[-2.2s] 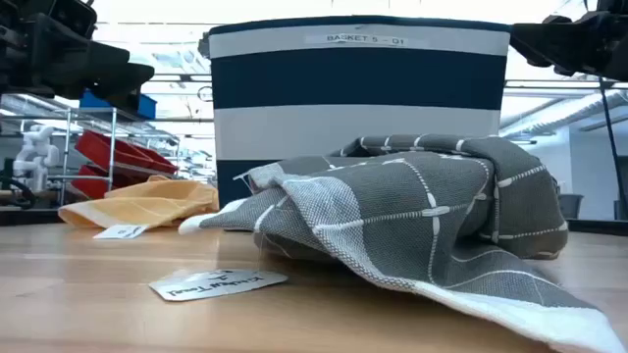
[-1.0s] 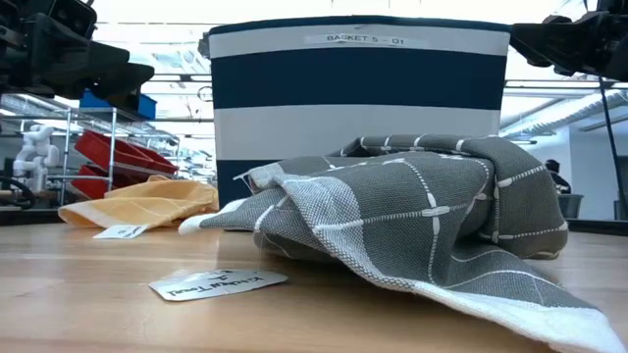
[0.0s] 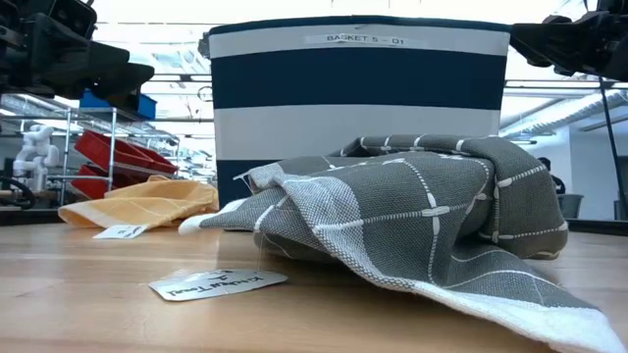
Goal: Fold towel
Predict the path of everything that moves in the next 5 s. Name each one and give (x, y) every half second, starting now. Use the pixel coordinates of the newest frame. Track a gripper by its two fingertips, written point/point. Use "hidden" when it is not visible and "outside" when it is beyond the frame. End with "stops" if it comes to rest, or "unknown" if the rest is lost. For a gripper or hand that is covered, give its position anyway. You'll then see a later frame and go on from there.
robot's left gripper: (152, 78)/(126, 64) (152, 78)/(126, 64) (152, 78)/(126, 64) (152, 78)/(126, 64) (160, 61)/(138, 46) outside outside (173, 90)/(163, 79) outside (153, 86)/(142, 76) outside

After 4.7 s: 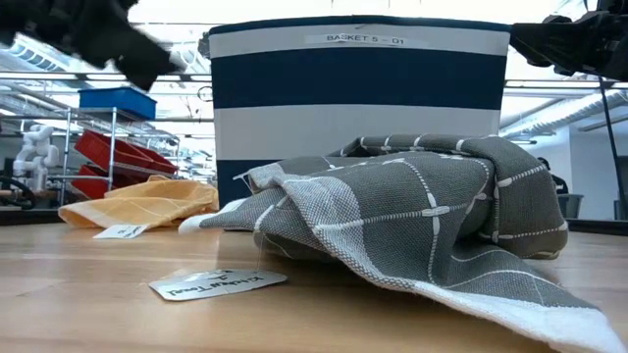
robot's left gripper: (187, 64)/(170, 47) outside outside outside outside outside outside (220, 84)/(184, 82) (261, 175)/(232, 196) (289, 171)/(270, 189) (316, 157)/(315, 158)
robot's right gripper: (510, 32)/(496, 31) (510, 32)/(496, 32) (501, 18)/(501, 14) outside outside outside outside outside outside (547, 26)/(461, 90) outside/(550, 55)

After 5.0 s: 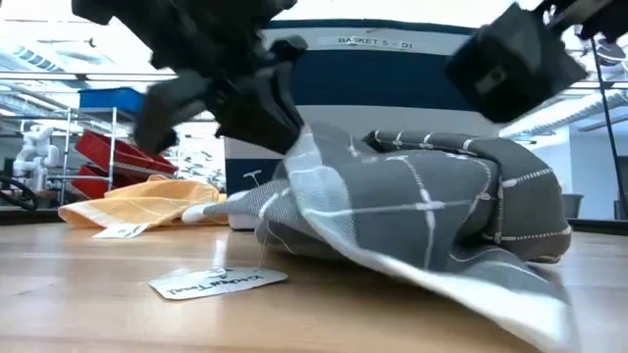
gray checked towel: (413, 218) (387, 214) (345, 218) (349, 214) (339, 218) (375, 152) (402, 135) (445, 122) (483, 118) (477, 130) (471, 142)
robot's left gripper: (316, 157)/(315, 158) (318, 183)/(318, 183) (311, 194)/(311, 195) (306, 201)/(306, 201) (307, 201)/(307, 201) (300, 204)/(299, 204) (324, 101)/(324, 101) (316, 42)/(316, 42) (321, 67)/(320, 70) (301, 82)/(299, 91) (302, 89)/(302, 96)
robot's right gripper: outside/(550, 55) outside/(481, 199) (474, 246)/(413, 228) (414, 153)/(348, 137) (340, 294)/(299, 254) (401, 52)/(401, 52) outside outside outside outside outside

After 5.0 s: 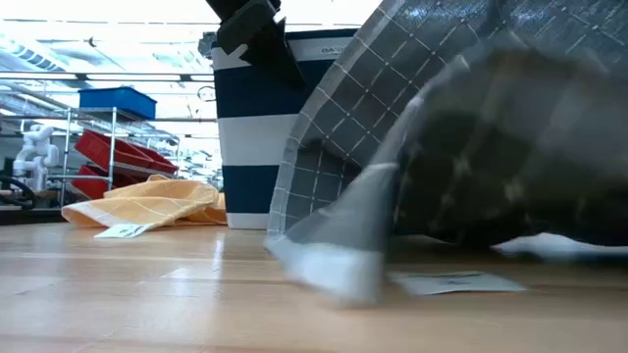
gray checked towel: (471, 142) (459, 185) (458, 218) (466, 226) (464, 230) (451, 252) (439, 273) (432, 285) (432, 282) (436, 278) (456, 272)
navy and white striped basket: (355, 127) (353, 111) (348, 99) (348, 103) (349, 104) (354, 109) (358, 115) (363, 117) (369, 116) (372, 116) (367, 118)
robot's left gripper: (302, 89)/(302, 96) (271, 82)/(237, 65) (218, 146)/(144, 134) (245, 131)/(184, 127) (299, 12)/(284, 13) outside outside outside (249, 39)/(223, 38) (235, 99)/(206, 102) (232, 101)/(202, 106)
robot's right gripper: outside outside outside outside outside outside outside outside (571, 44)/(495, 51) (575, 139)/(519, 120) (548, 151)/(531, 142)

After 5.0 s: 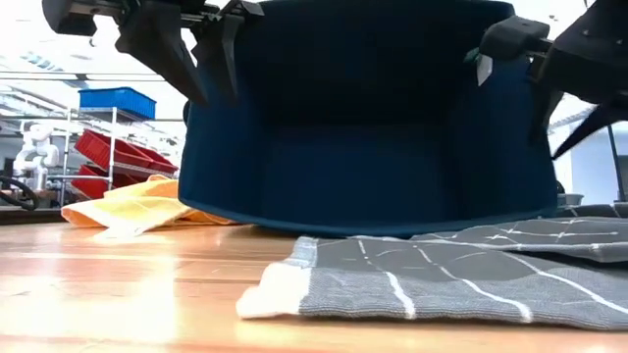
navy and white striped basket: (367, 118) (365, 119) (365, 119) (365, 119) (365, 119) (365, 119) (365, 119) (365, 119) (365, 119) (365, 118) (380, 76)
robot's left gripper: (232, 101)/(202, 106) (224, 77)/(190, 86) (210, 43)/(176, 54) (182, 55)/(161, 62) (167, 46)/(155, 54) (197, 7)/(201, 19) (234, 7)/(237, 27) outside (295, 11)/(296, 23) (299, 47)/(299, 53) (309, 5)/(309, 5)
robot's right gripper: (548, 151)/(531, 142) (533, 73)/(533, 73) (513, 9)/(511, 9) outside/(625, 59) outside outside/(623, 26) (589, 36)/(579, 34) (585, 33)/(574, 30) (585, 32)/(574, 29) (580, 29)/(570, 25) outside

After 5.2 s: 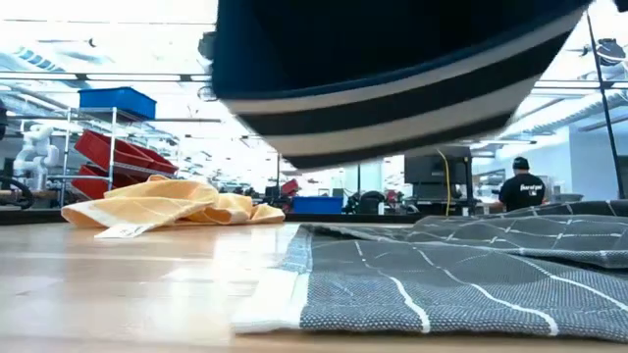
gray checked towel: (456, 272) (456, 272) (456, 272) (456, 272) (456, 272) (456, 272) (457, 272) (458, 273) (464, 277) (469, 280) (469, 280)
navy and white striped basket: (391, 49) (329, 71) (374, 65) (382, 70) (374, 74) (378, 75) (388, 105) (412, 114) (407, 118) (402, 123) (391, 129)
robot's left gripper: outside (294, 7)/(294, 7) (292, 10)/(292, 10) (295, 7)/(295, 7) (296, 6)/(296, 6) (297, 4)/(297, 4) outside outside outside outside outside
robot's right gripper: outside outside (457, 46)/(444, 29) (463, 85)/(450, 70) (477, 88)/(465, 74) (480, 94)/(479, 93) (492, 82)/(492, 82) (495, 42)/(495, 42) (482, 37)/(480, 37) (475, 49)/(465, 44) (461, 61)/(453, 53)

